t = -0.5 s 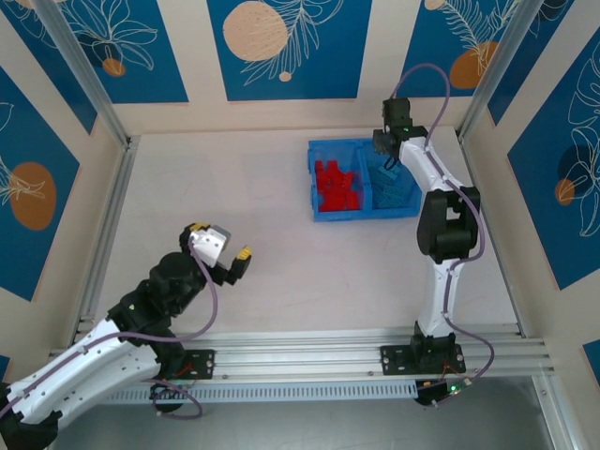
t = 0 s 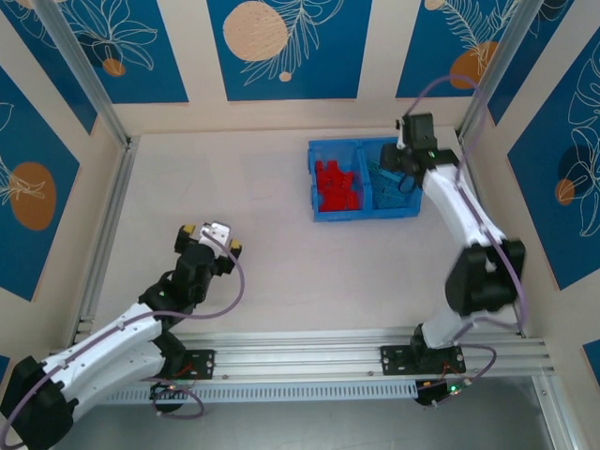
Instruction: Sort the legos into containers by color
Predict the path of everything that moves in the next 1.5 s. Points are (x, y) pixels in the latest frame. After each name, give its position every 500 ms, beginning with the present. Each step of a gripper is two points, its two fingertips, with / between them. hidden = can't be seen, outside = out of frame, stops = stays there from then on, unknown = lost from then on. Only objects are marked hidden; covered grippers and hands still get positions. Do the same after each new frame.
robot's left gripper: (195, 228)/(230, 240) (182, 219)/(216, 226) (173, 222)/(205, 222) (181, 214)/(212, 217)
robot's right gripper: (388, 155)/(404, 156) (397, 223)/(424, 227) (386, 214)/(415, 217) (382, 211)/(413, 213)

